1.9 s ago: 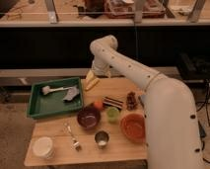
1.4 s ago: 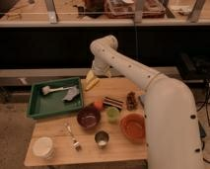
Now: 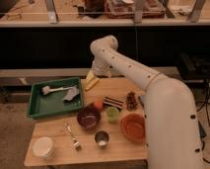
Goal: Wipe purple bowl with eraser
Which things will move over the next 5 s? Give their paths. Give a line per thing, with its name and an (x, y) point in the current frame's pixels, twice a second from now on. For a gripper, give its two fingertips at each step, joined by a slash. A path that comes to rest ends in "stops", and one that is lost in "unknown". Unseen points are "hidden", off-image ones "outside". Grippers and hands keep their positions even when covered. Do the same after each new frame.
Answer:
striped eraser: (113, 103) (113, 103) (113, 103) (113, 103) (113, 103) (113, 103) (113, 103) (115, 103) (116, 97) (105, 94) (97, 94)
robot's right gripper: (108, 78)/(89, 83) (108, 78)/(89, 84) (118, 85)/(101, 93) (121, 94)/(107, 105) (118, 94)/(105, 105) (119, 95)/(106, 106) (118, 98)/(107, 107) (114, 102)/(110, 105) (114, 96)/(112, 98) (99, 90)/(97, 92) (93, 92)/(91, 94)

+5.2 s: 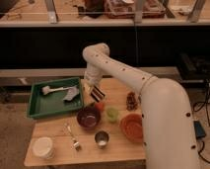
striped eraser: (97, 94) (93, 103) (89, 115) (88, 120) (92, 120) (102, 118) (99, 111) (88, 113) (84, 117) (91, 122) (98, 123)
robot's right gripper: (92, 93)/(90, 94) (88, 101)/(86, 102) (84, 112)/(82, 114) (82, 115)/(80, 117) (86, 117)/(84, 118) (98, 116)/(96, 117) (95, 108)/(93, 110) (82, 108)/(80, 110) (76, 116)/(74, 118) (86, 119)/(84, 120) (93, 122)/(91, 123)

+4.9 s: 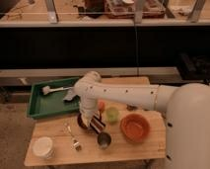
striped eraser: (97, 125) (102, 117) (97, 110) (85, 113) (86, 122) (94, 120) (102, 117) (99, 114) (95, 119) (91, 123) (95, 126)
robot's right gripper: (91, 122)/(89, 124) (96, 115)/(94, 116) (91, 108)/(89, 110) (79, 111)/(77, 113) (80, 119)/(78, 121) (89, 120)/(87, 121) (97, 115)/(95, 116) (94, 109)/(92, 111) (80, 112)/(79, 114) (79, 122)/(77, 124) (89, 124)/(87, 126)

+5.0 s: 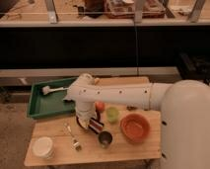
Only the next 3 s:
striped eraser: (95, 126) (102, 119) (97, 112) (90, 115) (85, 119) (91, 123) (99, 122)
robot's right gripper: (89, 124)/(87, 126) (97, 117)/(95, 119) (92, 110)/(90, 111) (83, 108)/(81, 110) (77, 116)/(76, 118) (85, 121)/(83, 124) (94, 117)/(93, 119)

